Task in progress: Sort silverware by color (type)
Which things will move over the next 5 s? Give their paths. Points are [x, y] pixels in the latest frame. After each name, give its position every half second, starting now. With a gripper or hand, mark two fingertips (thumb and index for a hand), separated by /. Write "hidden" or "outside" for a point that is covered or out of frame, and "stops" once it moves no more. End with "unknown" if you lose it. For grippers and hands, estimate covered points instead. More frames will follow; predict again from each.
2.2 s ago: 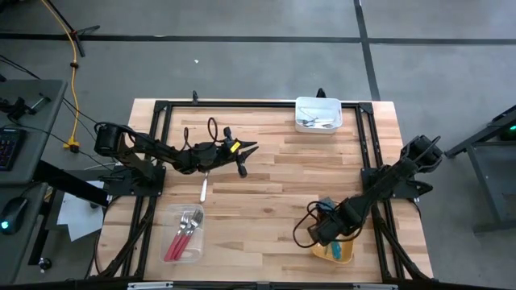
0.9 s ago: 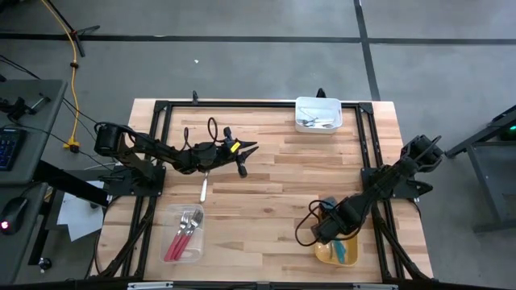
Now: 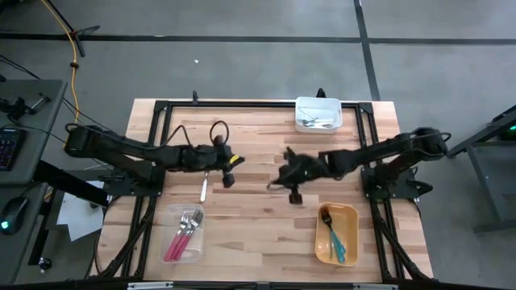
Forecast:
white-handled knife: [206, 180] [206, 180] [206, 180] [204, 180] [216, 185] [221, 187] [220, 186] [223, 183] [239, 177] [255, 171] [259, 169]
robot's left gripper: [246, 158]/[246, 159] [208, 173]/[210, 174] [204, 177]/[209, 180] [207, 180]/[208, 181] [223, 175]/[223, 175] [224, 181]/[227, 184] [223, 183]/[224, 185] [231, 183]/[231, 183] [245, 176]/[245, 176] [257, 169]/[257, 169] [259, 168]/[259, 168]
robot's right gripper: [276, 185]/[275, 185] [267, 156]/[267, 156] [266, 157]/[266, 157] [265, 165]/[265, 165] [265, 161]/[265, 161] [265, 164]/[265, 158] [265, 164]/[265, 158] [266, 163]/[267, 158] [266, 188]/[268, 178] [253, 186]/[255, 176] [248, 183]/[248, 179]

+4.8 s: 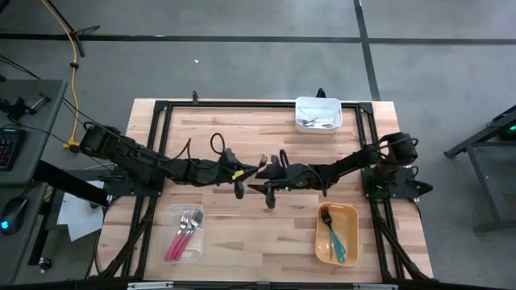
white-handled knife: [258, 169] [260, 170] [263, 165] [265, 162] [267, 163] [274, 168] [272, 166] [269, 165] [272, 164] [279, 163] [290, 154]
robot's left gripper: [258, 169]/[258, 169] [259, 168]/[259, 168] [257, 174]/[257, 174] [243, 180]/[243, 180] stops
robot's right gripper: [249, 186]/[250, 177] [248, 183]/[248, 181] [253, 183]/[254, 178] [267, 161]/[272, 156] [258, 167]/[263, 160] [274, 175]/[278, 168] [275, 168]/[281, 163] [265, 164]/[272, 159] [268, 166]/[273, 161] [276, 167]/[276, 166] [284, 155]/[284, 154]

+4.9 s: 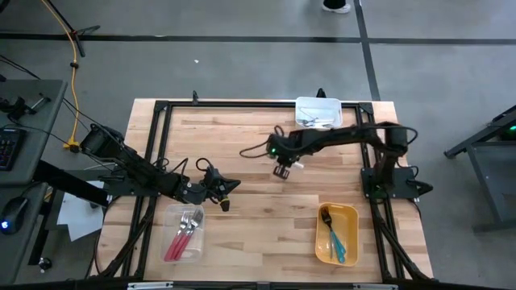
white-handled knife: [286, 159] [305, 136] [319, 118] stops
robot's left gripper: [240, 182]/[240, 182] [240, 182]/[240, 182] [241, 181]/[241, 181] [241, 180]/[241, 180] [243, 170]/[243, 170] [242, 159]/[242, 159] [228, 157]/[228, 157] [216, 158]/[216, 158] [208, 153]/[208, 153] [202, 148]/[202, 148] [205, 151]/[205, 151]
robot's right gripper: [280, 161]/[280, 160] [308, 119]/[308, 118] [318, 113]/[319, 112] [315, 116]/[317, 113] [309, 111]/[310, 109] [288, 122]/[288, 122] [304, 141]/[304, 141] [318, 146]/[318, 146] [326, 146]/[326, 146] [328, 140]/[328, 140] [327, 139]/[327, 139]

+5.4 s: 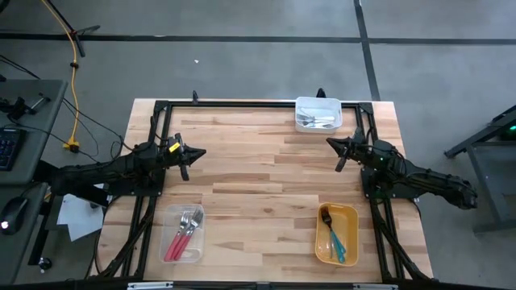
human hand: outside outside [19, 239]/[14, 219] [22, 227]/[16, 206] stops

